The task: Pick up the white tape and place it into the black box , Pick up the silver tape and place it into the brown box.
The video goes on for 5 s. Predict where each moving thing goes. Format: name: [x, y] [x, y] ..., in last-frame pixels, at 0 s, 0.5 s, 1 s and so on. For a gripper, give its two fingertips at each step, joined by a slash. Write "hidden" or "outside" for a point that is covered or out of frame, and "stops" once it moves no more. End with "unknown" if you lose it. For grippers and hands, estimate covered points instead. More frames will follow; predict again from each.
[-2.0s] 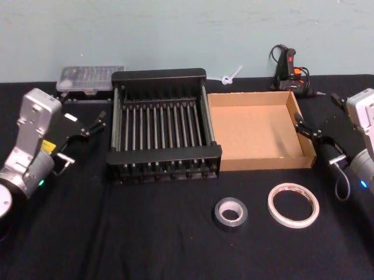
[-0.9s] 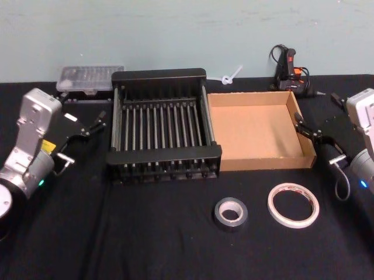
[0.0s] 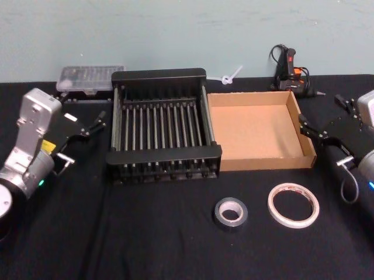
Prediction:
white tape roll: [293, 205] [293, 205] [293, 205] [293, 205] [293, 205] [293, 205] [293, 205] [293, 205] [291, 207] [288, 209] [286, 211]
robot's right gripper: [300, 115]/[334, 98] [300, 128]/[332, 110] [299, 155]/[329, 137] [297, 183]/[325, 166] [289, 198]/[315, 181] [284, 201]/[309, 184] [282, 202]/[308, 185] [282, 202]/[308, 184] [284, 200]/[306, 185] [290, 196]/[300, 189] [295, 194]/[298, 192]

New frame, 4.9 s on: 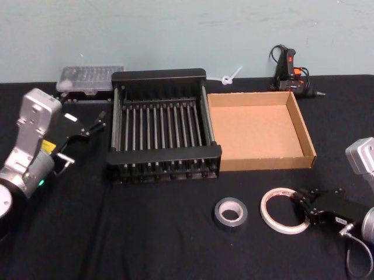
white tape roll: [286, 211] [285, 209] [280, 200] [265, 177] [242, 153] [222, 136] [200, 124] [189, 121] [185, 122] [182, 140] [182, 140]
robot's right gripper: [295, 194]/[298, 192] [295, 194]/[298, 192] [292, 183]/[295, 181] [277, 159]/[280, 157] [253, 136]/[256, 134] [234, 118]/[237, 115] [211, 107]/[214, 105] [191, 101]/[194, 99] [191, 101]/[194, 99] [188, 103]/[196, 96] [181, 108]/[201, 92]

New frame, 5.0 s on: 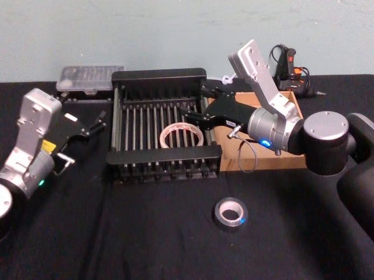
robot's right gripper: [181, 108]/[201, 92] [186, 108]/[211, 88] [216, 118]/[242, 96] [238, 168]/[262, 143] [235, 199]/[256, 174] [230, 205]/[251, 180] [226, 209]/[247, 184] [225, 210]/[246, 185] [227, 208]/[244, 186] [232, 202]/[240, 192] [235, 199]/[239, 195]

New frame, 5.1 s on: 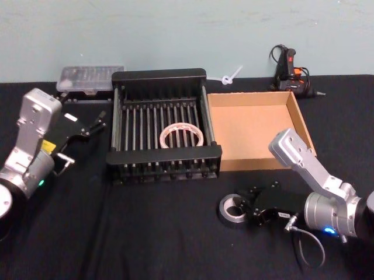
silver tape roll: [235, 211] [241, 186] [258, 132] [262, 125] [265, 123] [265, 129] [264, 135] [264, 138] stops
robot's right gripper: [235, 199]/[239, 195] [242, 176]/[246, 172] [262, 121]/[267, 118] [269, 111]/[274, 108] [269, 111]/[274, 108] [263, 113]/[278, 105] [257, 116]/[284, 102] [261, 108]/[292, 93] [279, 117]/[315, 102] [287, 129]/[323, 115] [286, 129]/[322, 115]

